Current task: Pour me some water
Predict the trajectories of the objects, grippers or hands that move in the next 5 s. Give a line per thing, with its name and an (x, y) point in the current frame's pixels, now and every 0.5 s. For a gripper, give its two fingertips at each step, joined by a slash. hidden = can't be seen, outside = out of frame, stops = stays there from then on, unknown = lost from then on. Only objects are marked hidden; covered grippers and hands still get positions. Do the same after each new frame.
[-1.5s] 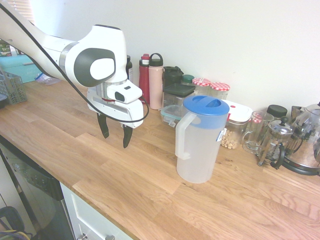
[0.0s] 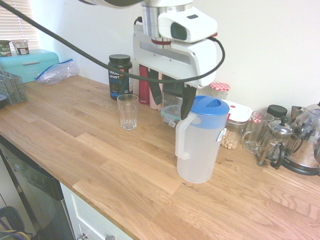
translucent pitcher with blue lid: (201, 139) (201, 139) (200, 138) (199, 136) (200, 135) (202, 134) (178, 112) (149, 98) (136, 99) (137, 104) (139, 106)
gripper: (184, 116)/(161, 103) (198, 130)/(173, 118) (200, 134)/(175, 123) (195, 132)/(180, 125) (191, 131)/(184, 127) (191, 128)/(189, 127) (181, 100)/(178, 100) (147, 84)/(145, 85) (135, 80)/(132, 80) (137, 82)/(135, 83) (138, 82)/(136, 82)

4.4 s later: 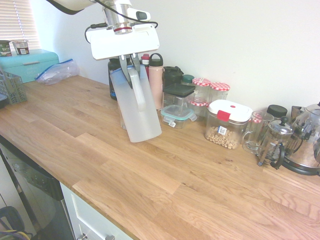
translucent pitcher with blue lid: (136, 103) (139, 106) (141, 104) (144, 104) (146, 102) (147, 91) (161, 105) (178, 116) (193, 122) (192, 130) (191, 136)
gripper: (137, 83)/(135, 83) (138, 82)/(136, 82) (137, 78)/(135, 79) (140, 77)/(138, 78) (141, 77)/(139, 78) (148, 65)/(146, 65) (167, 93)/(164, 93) (172, 104)/(170, 104) (179, 117)/(177, 116) (178, 122)/(176, 121) (178, 129)/(176, 128)

